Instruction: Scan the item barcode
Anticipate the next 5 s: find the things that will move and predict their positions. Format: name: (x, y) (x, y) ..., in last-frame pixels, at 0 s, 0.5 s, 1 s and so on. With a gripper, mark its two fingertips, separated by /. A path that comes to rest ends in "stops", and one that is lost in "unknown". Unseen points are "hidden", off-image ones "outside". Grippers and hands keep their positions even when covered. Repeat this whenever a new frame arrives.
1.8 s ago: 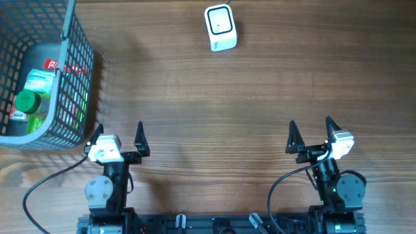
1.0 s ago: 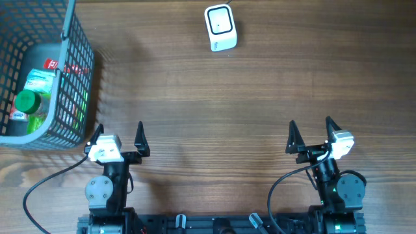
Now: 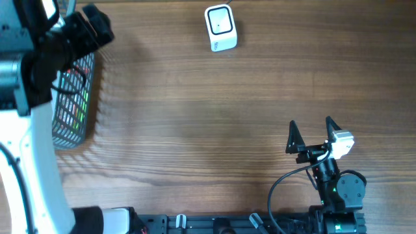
jar with green lid: hidden (32, 103) (32, 103) (18, 90) (111, 106) (203, 122) (230, 127) (232, 127) (231, 127) (230, 127) hidden
robot's left gripper: (69, 40)/(106, 20) outside/(11, 71) (23, 121)/(38, 93) (7, 99)/(15, 81) (66, 69)/(86, 54) (203, 107)/(222, 110) (236, 107)/(249, 128) (225, 116)/(253, 128) (226, 104)/(243, 123) (222, 113)/(248, 123) (224, 121)/(239, 121)

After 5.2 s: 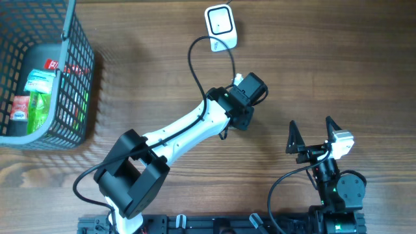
jar with green lid: hidden hidden hidden (243, 116) hidden hidden (241, 107) stops
teal wipes packet: (41, 82) (41, 82) (41, 82) (41, 82) (41, 82) (41, 82) (41, 82) (41, 82) (47, 67) (80, 65) (179, 125)
robot's left gripper: (228, 112)/(243, 117) (233, 92)/(247, 121) (217, 112)/(248, 115) (222, 102)/(255, 104) (234, 113)/(256, 114) (231, 94)/(253, 116) outside/(20, 35) (25, 87)/(46, 63) (56, 79)/(57, 78) (121, 72)/(122, 72) (166, 107)/(193, 102)

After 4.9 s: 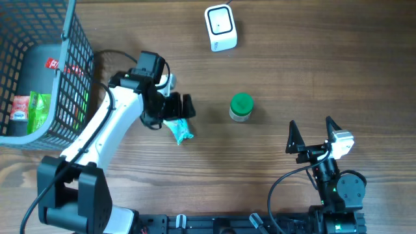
teal wipes packet: (178, 125) (181, 125) (184, 113) (184, 113) (184, 113) (184, 113) (190, 112) (194, 109) stops
green snack bag: (55, 112) (55, 112) (55, 112) (55, 112) (55, 112) (79, 70) (147, 107) (161, 115) stops
long red sachet: (67, 68) (67, 68) (67, 68) (67, 68) (67, 68) hidden (67, 68) (67, 68) (67, 70) (60, 82) (48, 100)
robot's left gripper: (166, 121)/(194, 116) (180, 132)/(182, 132) (178, 78)/(195, 75) outside/(23, 51) (65, 127)/(71, 108) (31, 63)/(31, 63) (154, 124)/(154, 124) (64, 32)/(94, 10) (51, 65)/(65, 50) (66, 77)/(66, 77) (12, 108)/(12, 108)

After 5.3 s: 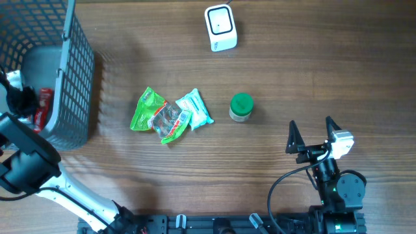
long red sachet: (42, 110) (43, 112) (43, 110) (55, 109) (115, 118) (175, 127) (187, 129) stops
small pink-red packet: (23, 112) (24, 112) (27, 112) (43, 112) (94, 122) (146, 131) (151, 144) (147, 148) stops
robot's left gripper: (31, 112)/(34, 111) (14, 102)/(49, 98) (25, 113)/(50, 109) (41, 107)/(42, 107) (16, 48)/(16, 48) (158, 127)/(172, 124) (142, 91)/(174, 84) (127, 92)/(161, 84) stops
robot's right gripper: (292, 122)/(326, 117) (292, 122)/(326, 117) (292, 122)/(326, 117) (292, 122)/(326, 117) (292, 122)/(326, 117) (292, 122)/(326, 117) (293, 121)/(325, 118) (267, 78)/(290, 80) (232, 106)/(256, 99) (228, 112)/(256, 104) (232, 112)/(251, 109)

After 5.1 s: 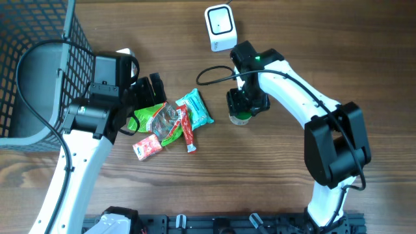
jar with green lid: (240, 112) (246, 97) (239, 90) (234, 42) (227, 4) (219, 3) hidden (326, 117) stops
robot's left gripper: (127, 92)/(161, 84) (127, 92)/(161, 84) (127, 92)/(161, 84) (127, 92)/(161, 84) (127, 92)/(161, 84) (127, 92)/(161, 84) (127, 92)/(161, 84) (127, 92)/(161, 84) (127, 81)/(161, 73) (119, 96)/(148, 81) (119, 96)/(148, 81)
robot's right gripper: (233, 113)/(252, 111) (244, 90)/(253, 102) (240, 81)/(243, 97) (255, 63)/(269, 72) (216, 2)/outside (221, 5)/(240, 2) (336, 95)/(357, 105) (315, 79)/(344, 91) (191, 144)/(206, 140) (187, 142)/(198, 140) (191, 139)/(191, 139)

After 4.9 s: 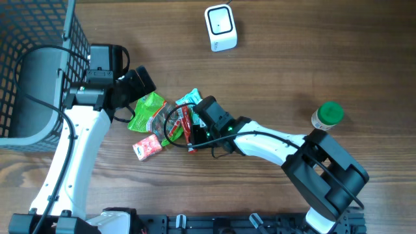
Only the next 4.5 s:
teal wipes packet: (194, 109) (194, 109) (194, 109) (194, 109) (194, 109) (194, 109) (194, 109) (194, 109) (198, 105) (203, 100)
green snack bag: (157, 119) (159, 119) (159, 119) (159, 119) (159, 119) (159, 119) (159, 119) (159, 119) (168, 117) (178, 114)
long red sachet: (188, 129) (205, 115) (231, 81) hidden hidden (247, 14) (282, 75) (294, 96) stops
robot's right gripper: (190, 139)/(193, 139) (222, 125)/(223, 125) (237, 122)/(238, 122) (258, 33)/(258, 33) (245, 20)/(245, 20) (246, 22)/(246, 21) (292, 88)/(292, 88) (277, 90)/(294, 91) (193, 113)/(206, 108) (232, 92)/(234, 92)

